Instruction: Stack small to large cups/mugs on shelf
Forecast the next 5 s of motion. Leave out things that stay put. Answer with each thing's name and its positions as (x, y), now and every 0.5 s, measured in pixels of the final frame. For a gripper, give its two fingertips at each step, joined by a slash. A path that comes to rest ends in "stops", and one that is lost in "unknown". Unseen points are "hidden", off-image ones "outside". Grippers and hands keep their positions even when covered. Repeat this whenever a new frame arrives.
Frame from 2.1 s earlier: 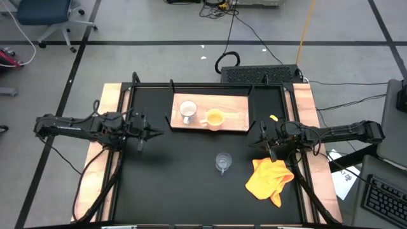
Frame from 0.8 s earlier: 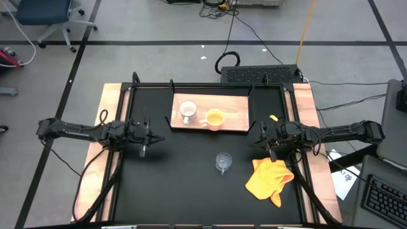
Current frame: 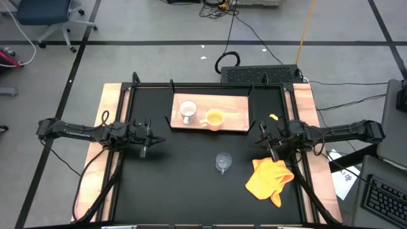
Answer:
right gripper: (248, 145)/(249, 146) (242, 149)/(243, 150) (236, 152)/(236, 154) (227, 154)/(228, 156) (223, 154)/(224, 155) (223, 152)/(223, 154) (223, 151)/(224, 152) (224, 150)/(225, 151) (225, 148)/(226, 150) (226, 147)/(228, 153) (226, 146)/(229, 155)

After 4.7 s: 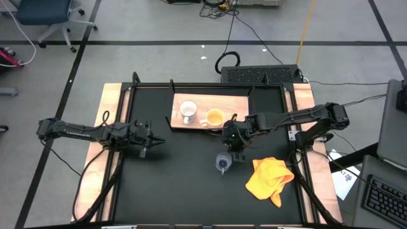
right gripper: (226, 146)/(229, 155) (226, 146)/(230, 156) (226, 147)/(230, 156) (226, 148)/(230, 157) (226, 148)/(230, 158) (226, 148)/(229, 157) (225, 149)/(228, 159) (223, 151)/(226, 161) stops

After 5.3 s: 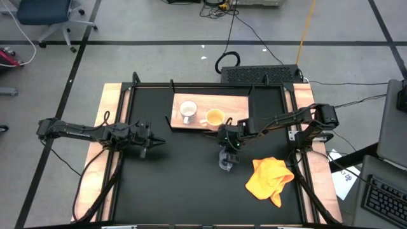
small clear glass cup: (226, 160) (227, 159) (229, 156) (228, 150) (229, 144) (230, 138) (233, 127) (234, 119) stops
right gripper: (224, 155)/(225, 163) (226, 153)/(227, 161) (227, 151)/(228, 159) (227, 146)/(228, 154) (226, 140)/(228, 148) (228, 134)/(229, 142) (232, 122)/(232, 130) (234, 115)/(233, 123) stops

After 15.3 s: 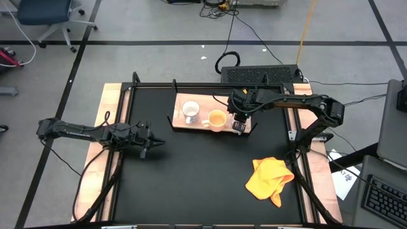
right gripper: (238, 116)/(235, 128) (237, 115)/(234, 127) (237, 114)/(235, 126) (238, 114)/(235, 126) (243, 113)/(240, 124) (250, 109)/(247, 118) (252, 111)/(251, 119) (254, 123)/(254, 129) (252, 128)/(254, 134) (251, 144)/(251, 147) (252, 151)/(252, 153)

